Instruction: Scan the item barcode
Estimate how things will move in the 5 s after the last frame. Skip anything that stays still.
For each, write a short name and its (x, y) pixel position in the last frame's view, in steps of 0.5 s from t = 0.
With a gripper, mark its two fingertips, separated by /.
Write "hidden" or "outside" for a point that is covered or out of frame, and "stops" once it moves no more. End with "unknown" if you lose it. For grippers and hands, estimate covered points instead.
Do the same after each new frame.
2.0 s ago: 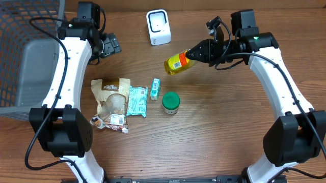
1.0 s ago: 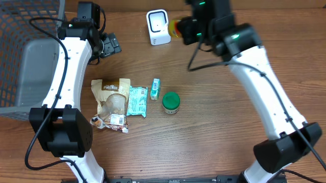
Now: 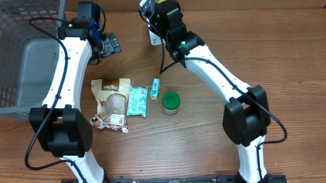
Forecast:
yellow liquid bottle with silver cap: (160, 6) (158, 8) (156, 10) hidden (234, 56) (243, 64) (248, 71) (245, 74) (243, 72) stops
robot's right gripper: (156, 13)/(161, 8) (153, 15)/(156, 9) (153, 18)/(156, 12) (158, 19)/(161, 14) (214, 28)/(221, 28) (251, 55)/(257, 57) (249, 64)/(255, 66) (245, 64)/(251, 67) (240, 63)/(254, 69) (238, 48)/(257, 56) (211, 43)/(229, 48)

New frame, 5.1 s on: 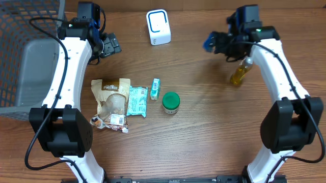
robot's right gripper: (203, 48)/(224, 53) (179, 67)/(202, 73) (181, 70)/(191, 72) (185, 71)/(187, 71) (182, 70)/(189, 72) (186, 72)/(186, 72) (181, 74)/(185, 75) (161, 87)/(186, 89) (163, 93)/(188, 96) (163, 96)/(187, 99) (167, 99)/(184, 101)

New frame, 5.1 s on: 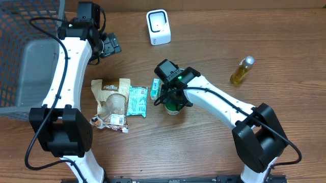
white jar with green lid: (173, 104) (177, 103) (182, 103) (189, 101) stops
robot's right gripper: (167, 99)/(184, 101) (172, 98)/(188, 100) (177, 98)/(193, 99) (183, 95)/(200, 98) (179, 93)/(203, 98) (180, 94)/(204, 99) (180, 95)/(203, 99) (179, 99)/(200, 103) stops

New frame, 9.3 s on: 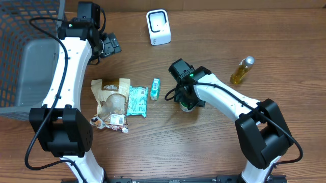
white jar with green lid: (188, 101) (188, 101) (188, 101) (186, 105) (173, 119) (162, 124) (160, 124) (158, 124) (156, 125) stops
robot's right gripper: (182, 98)/(197, 102) (181, 97)/(198, 100) (183, 97)/(197, 100) (180, 102)/(194, 105) (166, 114)/(180, 119) (154, 119)/(167, 127) (149, 120)/(160, 129) stops

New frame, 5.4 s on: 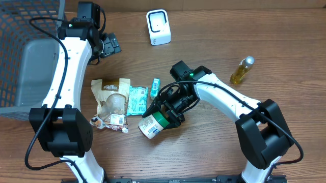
white jar with green lid: (154, 125) (154, 125) (155, 125) (161, 123) (169, 120) (174, 115) (174, 113) (174, 112) (172, 107) (171, 99) (171, 75)
robot's right gripper: (146, 119)/(157, 130) (146, 119)/(157, 130) (147, 119)/(158, 130) (154, 119)/(166, 127) (164, 115)/(178, 121) (169, 109)/(183, 114) (169, 108)/(183, 113) (169, 108)/(183, 113) (166, 104)/(180, 109) (167, 97)/(180, 102) (172, 89)/(186, 93)

